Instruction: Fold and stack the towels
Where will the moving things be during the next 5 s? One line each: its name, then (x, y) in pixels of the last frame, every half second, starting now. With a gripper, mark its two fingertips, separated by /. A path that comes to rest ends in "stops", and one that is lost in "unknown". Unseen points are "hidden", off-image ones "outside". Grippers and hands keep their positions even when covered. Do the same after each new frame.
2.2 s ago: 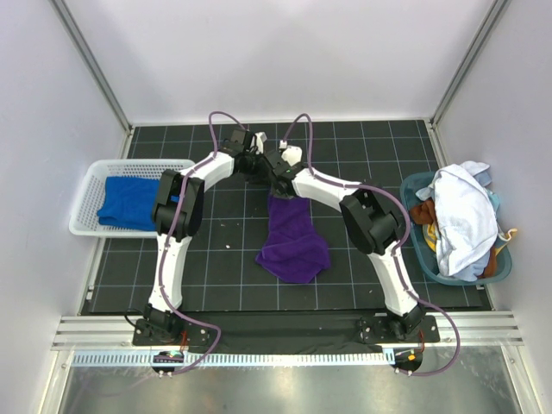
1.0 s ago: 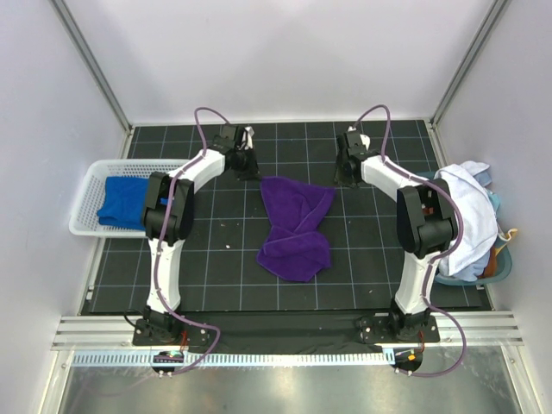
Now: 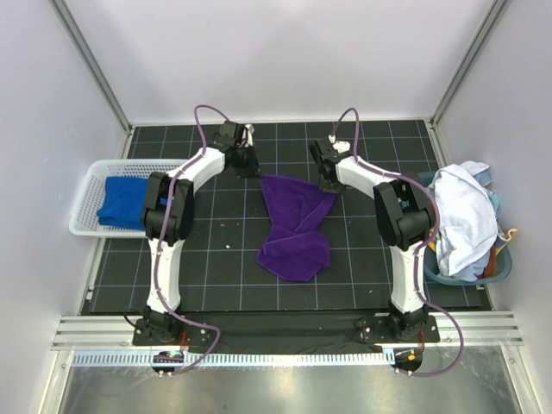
purple towel: (297, 228) (298, 228) (298, 228) (298, 228) (298, 228) (298, 228) (298, 223) (297, 200) (296, 162) (300, 167) (307, 188)
robot's left gripper: (262, 176)/(262, 176) (261, 176)/(261, 176) (260, 176)/(266, 175) (262, 182)/(273, 181) (263, 183)/(275, 184) (270, 184)/(274, 184) (271, 184)/(271, 184) (262, 152)/(262, 152) (246, 132)/(246, 132) (222, 104)/(222, 104) (215, 120)/(215, 120)
robot's right gripper: (329, 191)/(338, 193) (345, 194)/(347, 194) (343, 193)/(344, 193) (339, 190)/(339, 190) (338, 190)/(338, 190) (337, 189)/(338, 189) (337, 184)/(338, 184) (345, 148)/(346, 148) (366, 117)/(367, 117) (384, 102)/(384, 102) (403, 125)/(403, 124)

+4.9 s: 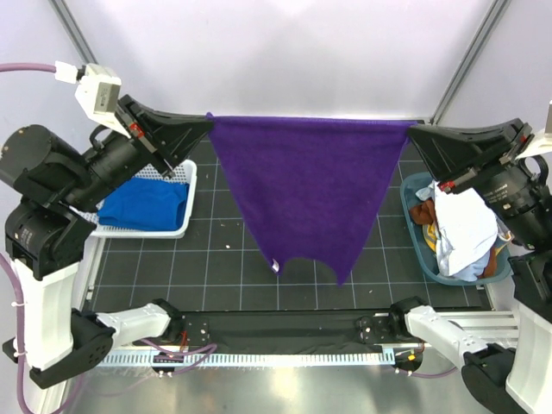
purple towel: (309, 186) (293, 197) (293, 190) (293, 190) (294, 197) (294, 199) (294, 202) (294, 206) (294, 207) (294, 213) (294, 216)
robot's left gripper: (211, 117)/(211, 117) (245, 99)/(245, 99) (253, 110)/(253, 110) (257, 125)/(257, 125) (255, 142)/(255, 142) (254, 146)/(254, 146) (253, 149)/(253, 149) (252, 156)/(252, 156) (253, 155)/(253, 155) (255, 170)/(255, 170) (255, 178)/(255, 178)
robot's right gripper: (407, 121)/(408, 121) (351, 110)/(352, 110) (338, 113)/(339, 113) (335, 119)/(336, 120) (339, 141)/(340, 142) (343, 146)/(344, 147) (346, 153)/(347, 153) (345, 164)/(346, 164) (345, 168)/(346, 168) (346, 176)/(346, 176) (345, 189)/(345, 189)

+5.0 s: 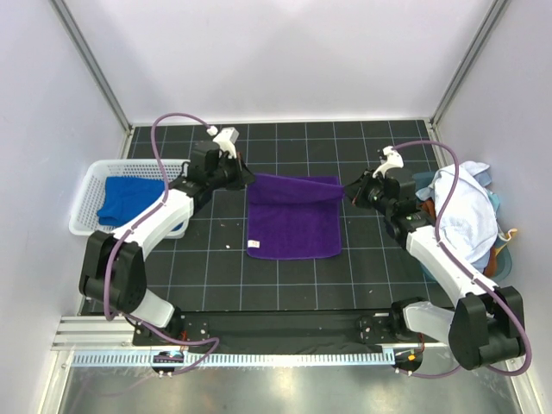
robot's left gripper: (254, 177)/(254, 177) (253, 176)/(253, 176) (255, 208)/(255, 208) (255, 209)/(255, 209) (253, 227)/(258, 227) (252, 212)/(257, 211) (257, 224)/(262, 224) (257, 237)/(260, 236) (259, 239)/(263, 239) (263, 219)/(266, 218) (263, 235)/(264, 235)
robot's right gripper: (345, 189)/(345, 189) (344, 189)/(344, 189) (341, 213)/(341, 213) (340, 222)/(341, 222) (336, 230)/(345, 232) (335, 225)/(346, 228) (327, 231)/(336, 232) (335, 241)/(341, 242) (337, 244)/(344, 245) (335, 235)/(343, 237) (332, 239)/(340, 240)

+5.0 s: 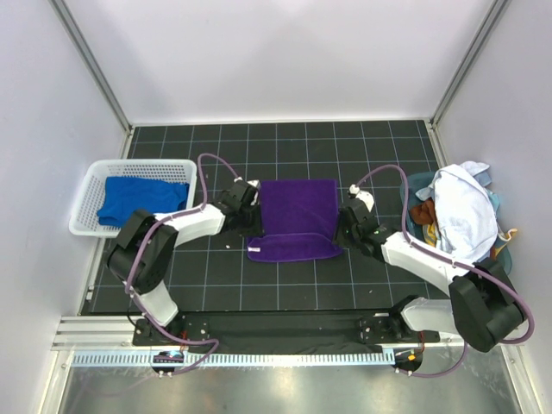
robot's left gripper: (263, 234)/(264, 234) (263, 242)/(264, 242) (264, 253)/(265, 253) (257, 256)/(258, 256) (250, 256)/(251, 256) (245, 256)/(246, 256) (244, 196)/(248, 195) (246, 189)/(253, 187) (250, 185)/(252, 184) (247, 182)/(254, 180) (247, 181)/(256, 179)
robot's right gripper: (332, 238)/(340, 240) (336, 244)/(344, 246) (337, 244)/(344, 245) (338, 249)/(345, 251) (335, 253)/(342, 255) (338, 254)/(353, 258) (334, 203)/(347, 207) (331, 193)/(341, 195) (334, 189)/(339, 190) (332, 185)/(340, 187) (329, 181)/(338, 182)

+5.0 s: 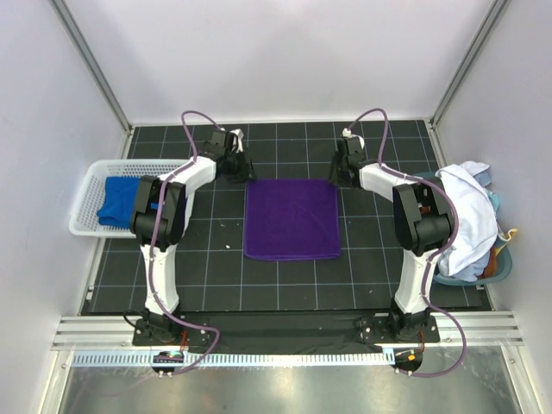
purple towel: (292, 220) (292, 220) (292, 220) (292, 218) (292, 209) (292, 201) (292, 205) (292, 212) (292, 214) stops
robot's left gripper: (248, 181)/(256, 179) (247, 186)/(256, 184) (247, 185)/(255, 184) (253, 182)/(253, 182) (255, 169)/(255, 169) (254, 161)/(254, 161) (250, 172)/(250, 172) (246, 193)/(246, 193) (247, 199)/(247, 199) (246, 207)/(250, 206) (250, 198)/(255, 196)
robot's right gripper: (329, 181)/(338, 183) (329, 182)/(337, 184) (328, 183)/(336, 184) (330, 183)/(332, 183) (333, 172)/(334, 172) (336, 162)/(337, 162) (340, 178)/(341, 178) (336, 196)/(337, 196) (338, 202)/(339, 202) (336, 214)/(341, 216) (331, 205)/(340, 207)

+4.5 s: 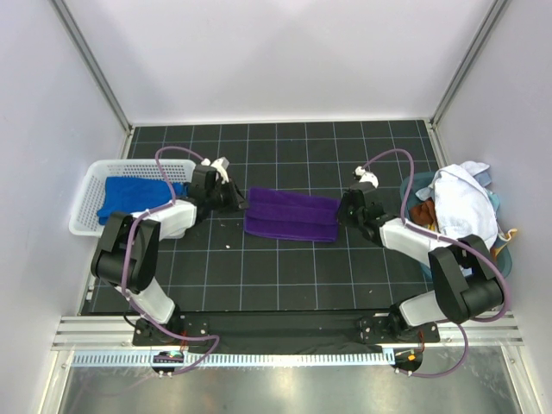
robot's left gripper: (246, 206)/(249, 205) (249, 199)/(254, 198) (257, 213)/(262, 212) (250, 228)/(252, 228) (244, 222)/(254, 220) (245, 225)/(253, 224) (249, 224)/(252, 224) (253, 219)/(253, 219) (252, 226)/(252, 226) (245, 223)/(245, 223) (243, 226)/(247, 226)
robot's right gripper: (336, 214)/(341, 215) (332, 206)/(341, 208) (328, 222)/(335, 223) (332, 231)/(339, 233) (331, 221)/(339, 222) (328, 217)/(336, 219) (328, 217)/(336, 219) (325, 212)/(333, 214) (323, 203)/(330, 204) stops

